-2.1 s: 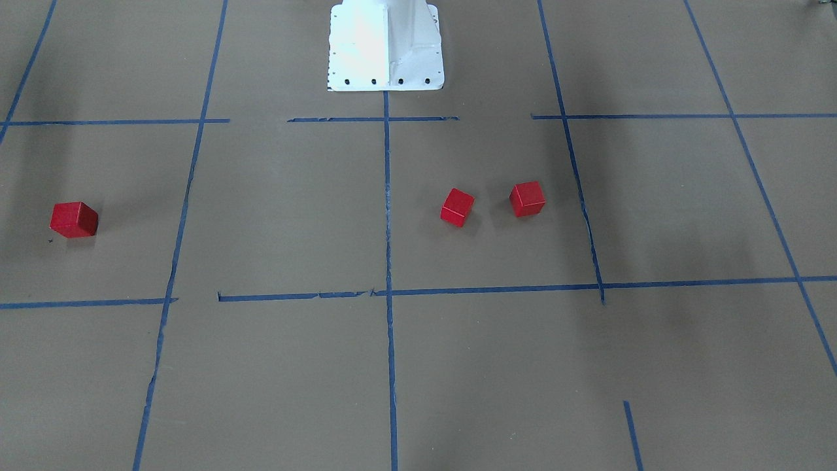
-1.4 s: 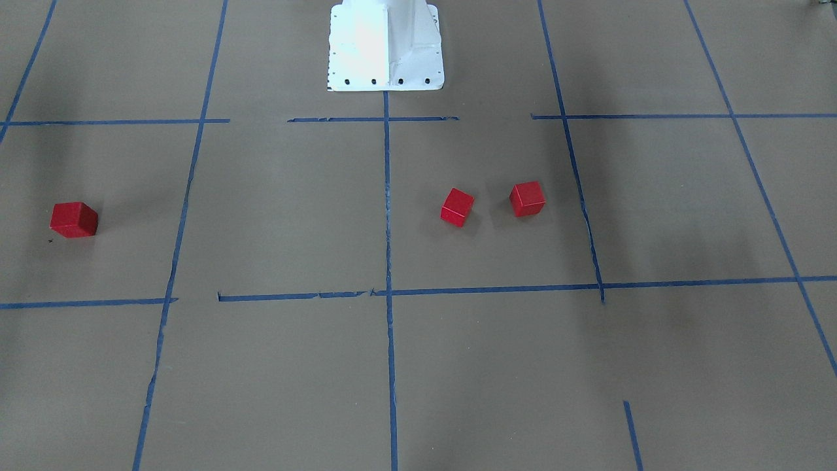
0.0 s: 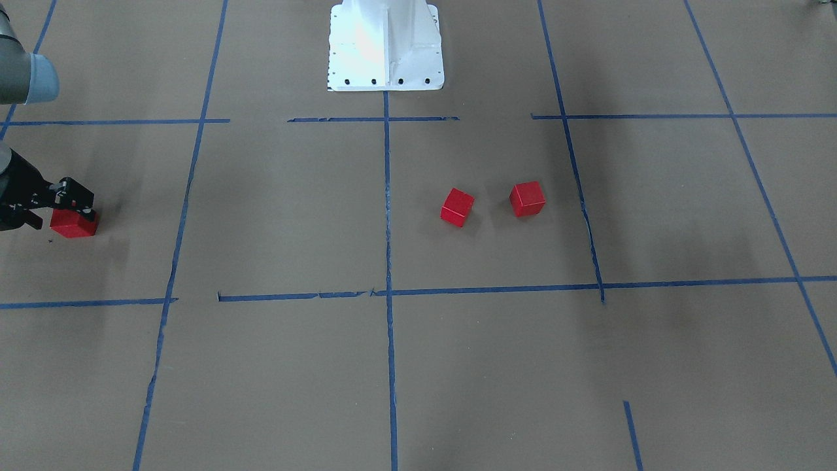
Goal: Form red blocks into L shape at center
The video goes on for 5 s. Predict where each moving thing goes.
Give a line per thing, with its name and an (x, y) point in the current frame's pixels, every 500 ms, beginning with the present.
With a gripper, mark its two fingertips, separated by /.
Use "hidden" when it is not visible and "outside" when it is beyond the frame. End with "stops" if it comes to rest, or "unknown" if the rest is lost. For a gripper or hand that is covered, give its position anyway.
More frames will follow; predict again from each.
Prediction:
red cube: (75, 220) (77, 219) (80, 219) (145, 220) (239, 211) (336, 197) (372, 194) (390, 192) stops
robot's right gripper: (96, 227)/(48, 235) (102, 226)/(58, 233) (102, 226)/(75, 231) (147, 223)/(120, 231) (266, 219)/(239, 225) (365, 200)/(338, 201) (405, 199)/(379, 200) (406, 197)/(379, 198) (412, 195)/(371, 196) (399, 199)/(350, 203) (286, 244)/(231, 254)

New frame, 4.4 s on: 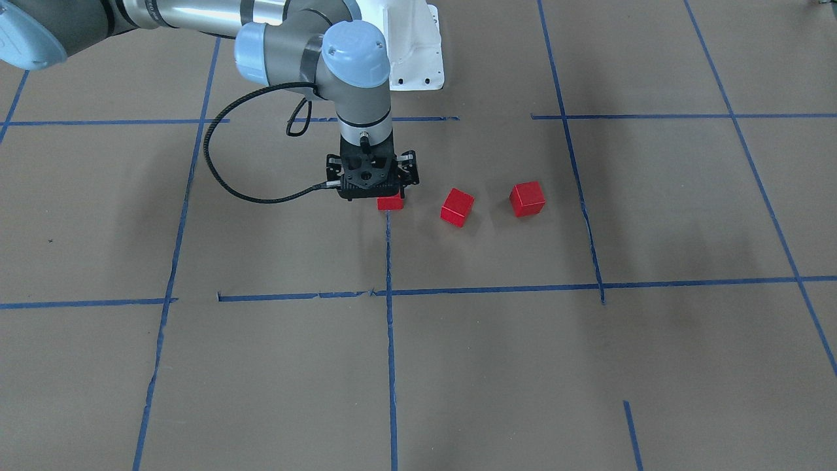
robot's left gripper: outside outside outside (829, 175)/(777, 157) (705, 179)/(658, 152) (572, 193)/(527, 170) (510, 195)/(466, 180) (482, 210)/(440, 196) (479, 217)/(437, 204) (471, 217)/(440, 208) (462, 218)/(437, 211)
robot's right gripper: (404, 197)/(356, 201) (305, 239)/(250, 247) (96, 269)/(33, 290) outside outside outside stops

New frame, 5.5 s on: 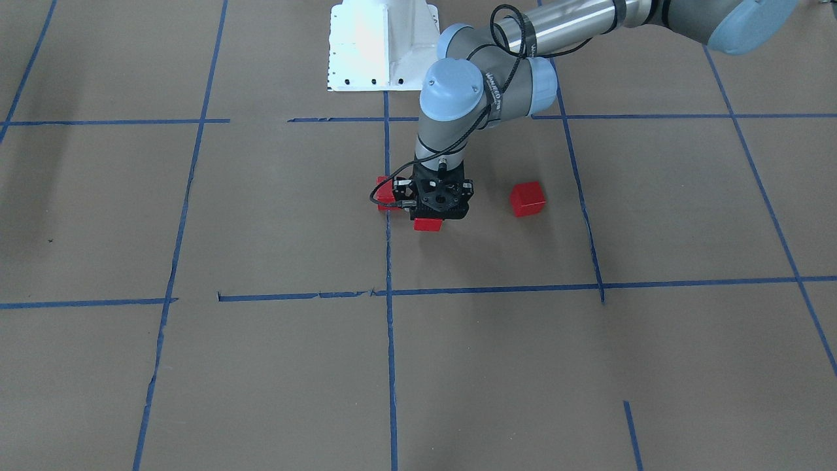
red cube: (428, 215) (412, 216) (396, 218) stops
robot's left gripper: (441, 219)/(415, 218) (414, 226)/(388, 229) (407, 222)/(381, 225) stops

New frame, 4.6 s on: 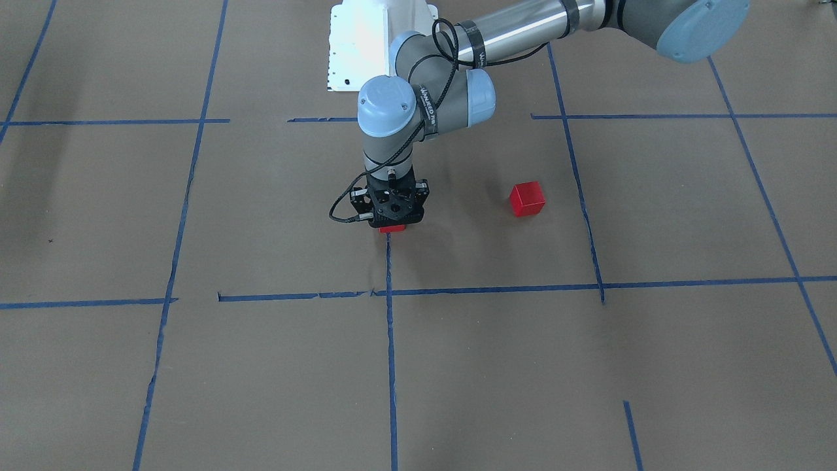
robot's left gripper: (403, 219)/(377, 223) (404, 220)/(378, 223) (404, 220)/(379, 223) (405, 220)/(378, 223) (409, 218)/(370, 223) (440, 220)/(392, 223) (526, 199)/(476, 200) (558, 189)/(512, 196) (551, 189)/(508, 200) (544, 197)/(502, 207) (548, 198)/(507, 208)

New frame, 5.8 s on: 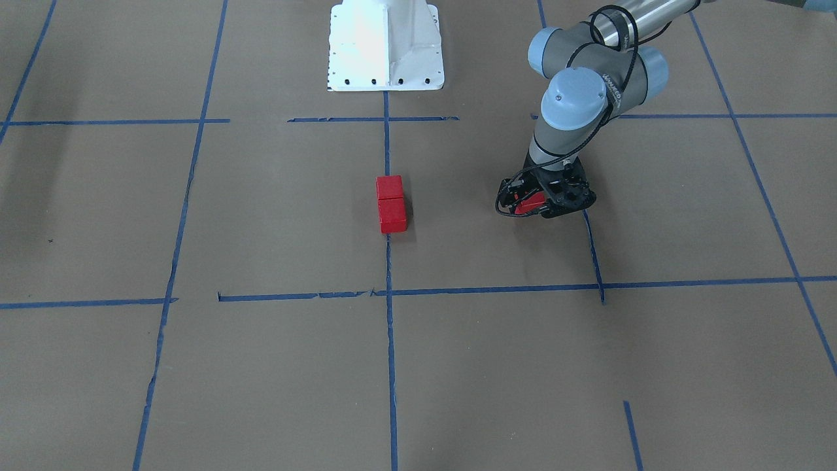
red cube: (528, 200) (524, 201) (519, 201) (505, 203) (467, 210) (435, 214) (427, 212) (422, 211) stops
robot's left gripper: (552, 200)/(512, 211) (544, 207)/(518, 214) (538, 206)/(514, 213) (510, 203)/(493, 219) (478, 207)/(473, 229) (443, 208)/(443, 231) (430, 204)/(431, 226) stops

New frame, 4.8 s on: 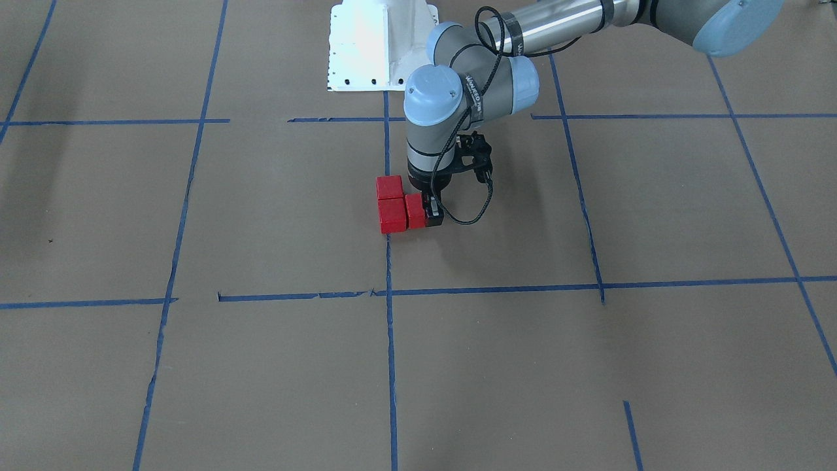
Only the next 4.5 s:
robot's left gripper: (426, 204)/(431, 226) (426, 204)/(430, 226) (425, 204)/(429, 226) (425, 205)/(429, 227) (424, 205)/(428, 227) (421, 200)/(425, 230) (430, 176)/(429, 216) (475, 147)/(450, 180) (587, 163)/(541, 174) (732, 164)/(679, 158)

